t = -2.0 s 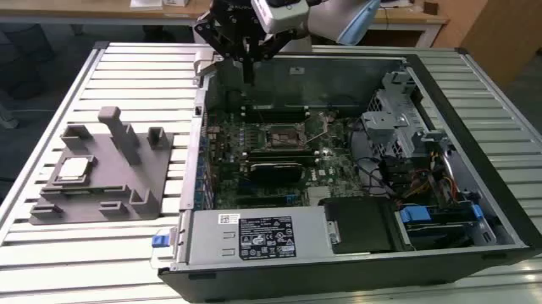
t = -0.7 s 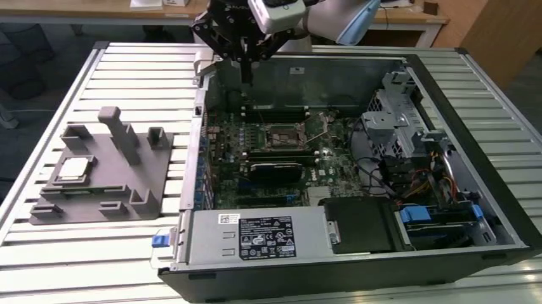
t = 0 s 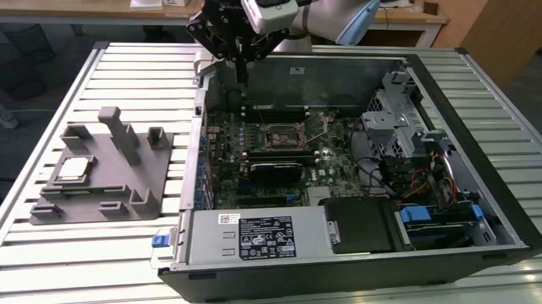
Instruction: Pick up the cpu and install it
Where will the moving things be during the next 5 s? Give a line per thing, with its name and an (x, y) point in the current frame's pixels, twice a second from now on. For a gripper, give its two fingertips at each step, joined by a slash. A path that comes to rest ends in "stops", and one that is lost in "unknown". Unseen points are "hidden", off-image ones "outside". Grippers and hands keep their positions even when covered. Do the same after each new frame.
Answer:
black robot gripper: (240, 84)/(246, 84) (237, 84)/(242, 84) (234, 84)/(239, 84) (230, 84)/(235, 84) (227, 84)/(232, 84) (224, 84)/(229, 84) (221, 84)/(226, 84) (217, 84)/(223, 84) (215, 84)/(220, 84) (212, 84)/(217, 84) (209, 84)/(214, 84)

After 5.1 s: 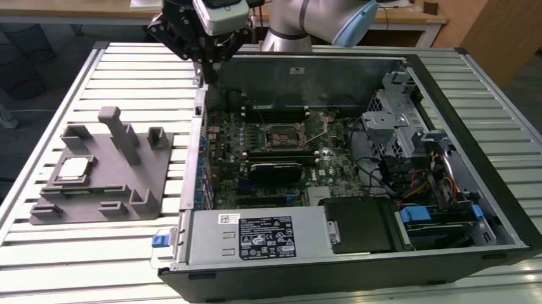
black robot gripper: (208, 84)/(213, 84) (206, 85)/(211, 84) (203, 85)/(208, 85) (200, 86)/(205, 85) (196, 86)/(201, 85) (193, 86)/(199, 85) (190, 86)/(195, 85) (187, 86)/(192, 85) (184, 86)/(189, 85) (181, 87)/(186, 86) (178, 87)/(183, 86)

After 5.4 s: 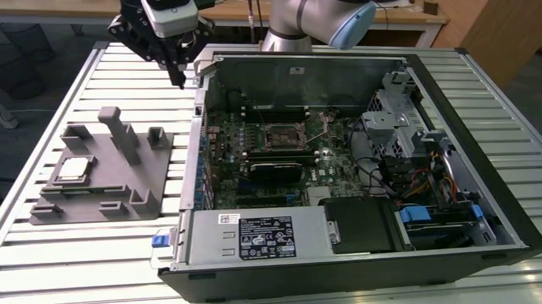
black robot gripper: (176, 87)/(181, 86) (173, 87)/(178, 86) (170, 87)/(175, 86) (166, 87)/(171, 86) (162, 88)/(167, 87) (158, 88)/(163, 87) (153, 88)/(158, 87) (148, 89)/(153, 88) (145, 89)/(150, 88) (141, 89)/(146, 88) (136, 89)/(141, 89)

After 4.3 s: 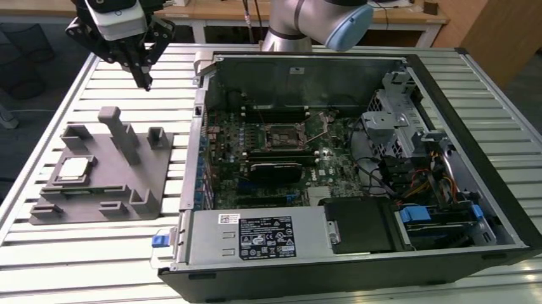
black robot gripper: (142, 89)/(147, 88) (138, 89)/(143, 88) (134, 89)/(139, 89) (130, 89)/(135, 89) (126, 90)/(132, 89) (123, 90)/(128, 89) (119, 90)/(124, 89) (114, 90)/(119, 89) (110, 91)/(115, 90) (106, 91)/(111, 90) (102, 91)/(107, 90)

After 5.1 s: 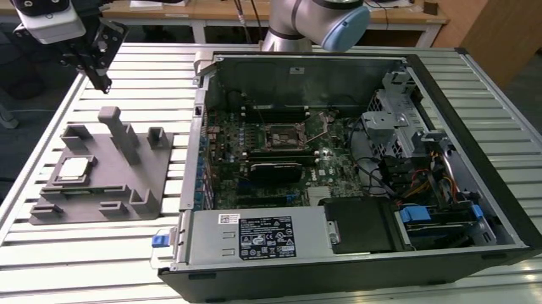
black robot gripper: (101, 91)/(106, 90) (94, 92)/(99, 91) (85, 92)/(90, 92) (75, 93)/(80, 92) (63, 94)/(68, 93) (51, 94)/(57, 94) (40, 95)/(45, 94) (29, 96)/(34, 95) (17, 96)/(22, 96) (6, 97)/(11, 96) outside

